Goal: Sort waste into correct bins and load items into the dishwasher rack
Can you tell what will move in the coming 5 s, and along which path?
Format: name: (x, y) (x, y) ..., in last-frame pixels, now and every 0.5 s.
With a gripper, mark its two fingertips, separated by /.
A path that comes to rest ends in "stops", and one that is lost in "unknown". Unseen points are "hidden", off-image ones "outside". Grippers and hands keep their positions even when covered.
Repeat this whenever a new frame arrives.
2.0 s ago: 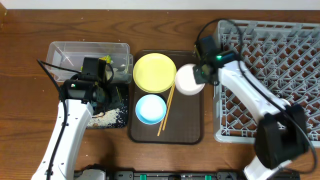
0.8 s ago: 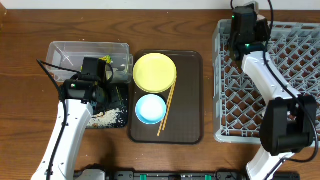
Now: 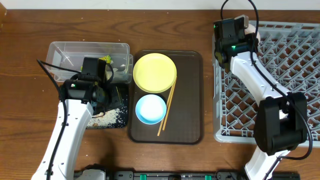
pink bowl: (250, 36) (249, 37) (246, 32) (248, 35) hidden hidden hidden (230, 48) (230, 48) hidden hidden
light blue bowl: (151, 109) (151, 109) (151, 109) (151, 109) (151, 109) (151, 109) (151, 109) (151, 109) (151, 109) (175, 84) (205, 53)
wooden chopstick: (170, 103) (170, 103) (170, 103) (170, 103) (170, 103) (170, 103) (170, 103) (170, 103) (170, 103) (174, 104) (178, 105)
robot's left gripper: (106, 105)/(120, 101) (106, 105)/(120, 101) (106, 105)/(120, 101) (106, 105)/(120, 101) (106, 105)/(120, 101) (106, 105)/(120, 101) (104, 105)/(121, 101) (94, 110)/(113, 104) stops
robot's right gripper: (255, 42)/(256, 42) (253, 43)/(253, 43) (253, 32)/(253, 32) (260, 33)/(260, 33) (251, 42)/(251, 42) (236, 61)/(250, 59) (220, 55)/(241, 55) (173, 85)/(190, 81) (162, 105)/(170, 102) (171, 99)/(171, 99) (230, 51)/(230, 51)

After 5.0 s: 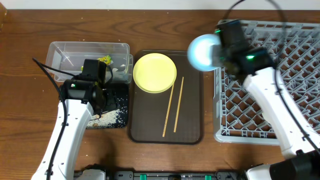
light blue bowl: (205, 53) (263, 33) (288, 31) (282, 36) (279, 35) (277, 32) (277, 34) (275, 37) (271, 41) hidden (255, 50)
robot's right gripper: (230, 51)/(230, 51) (299, 22)/(299, 22) (299, 33)/(299, 33) (292, 36)/(292, 36) (287, 36)/(287, 36) (286, 30)/(286, 30) (288, 32)/(288, 32) (285, 37)/(285, 37) (274, 52)/(276, 52) (249, 60)/(268, 61) (218, 63)/(237, 65)

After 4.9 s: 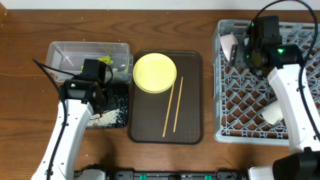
wooden chopstick: (178, 105) (178, 105) (178, 105) (182, 105) (185, 104) (210, 84) (226, 86) (227, 96) stops
robot's right gripper: (229, 58)/(250, 60) (180, 91)/(196, 88) (173, 106)/(186, 104) (181, 111)/(187, 110) (186, 108)/(186, 108) (211, 90)/(211, 90) (232, 91)/(232, 91) (225, 92)/(234, 92) (207, 73)/(217, 73) (173, 95)/(184, 93) (165, 110)/(176, 108)

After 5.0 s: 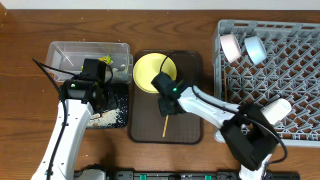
wooden chopstick: (169, 109) (179, 111) (200, 91) (236, 85) (226, 95) stops
yellow plate: (154, 73) (154, 73) (154, 73) (154, 73) (154, 73) (154, 73) (154, 73) (154, 73) (172, 69) (190, 64) (211, 62)
robot's right gripper: (165, 110)/(176, 108) (182, 111)/(182, 111) (203, 90)/(203, 90) (236, 85)/(236, 85) (229, 90)/(234, 89) (223, 86)/(230, 86) (190, 66)/(201, 64) (170, 74)/(181, 72) (178, 80)/(179, 80) (193, 73)/(193, 73) (247, 56)/(247, 56)

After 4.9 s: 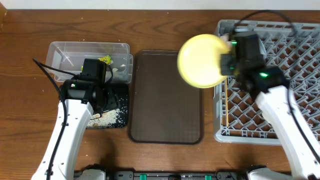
yellow plate: (205, 61) (236, 66) (257, 72) (250, 74) stops
robot's left gripper: (95, 109)/(114, 103) (95, 109)/(114, 103) (95, 109)/(114, 103) (95, 109)/(114, 103) (96, 107)/(115, 102) (108, 105)/(128, 104) (103, 112)/(123, 111) (91, 116)/(119, 116) stops
robot's right gripper: (233, 56)/(233, 56) (287, 58)/(287, 58) (285, 64)/(285, 64) (260, 66)/(273, 65) (253, 62)/(278, 64) (253, 78)/(281, 84) (251, 92)/(278, 97) (251, 106)/(281, 110) (247, 115)/(276, 120) (249, 112)/(278, 116) (237, 102)/(267, 98)

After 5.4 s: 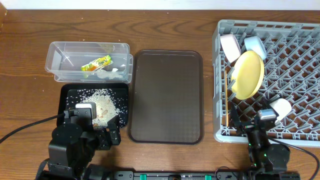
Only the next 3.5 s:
robot's left gripper: (91, 117)/(119, 117) (91, 117)/(119, 117) (91, 117)/(119, 117) (91, 117)/(119, 117) (89, 113)/(115, 111) (93, 101)/(119, 101) stops

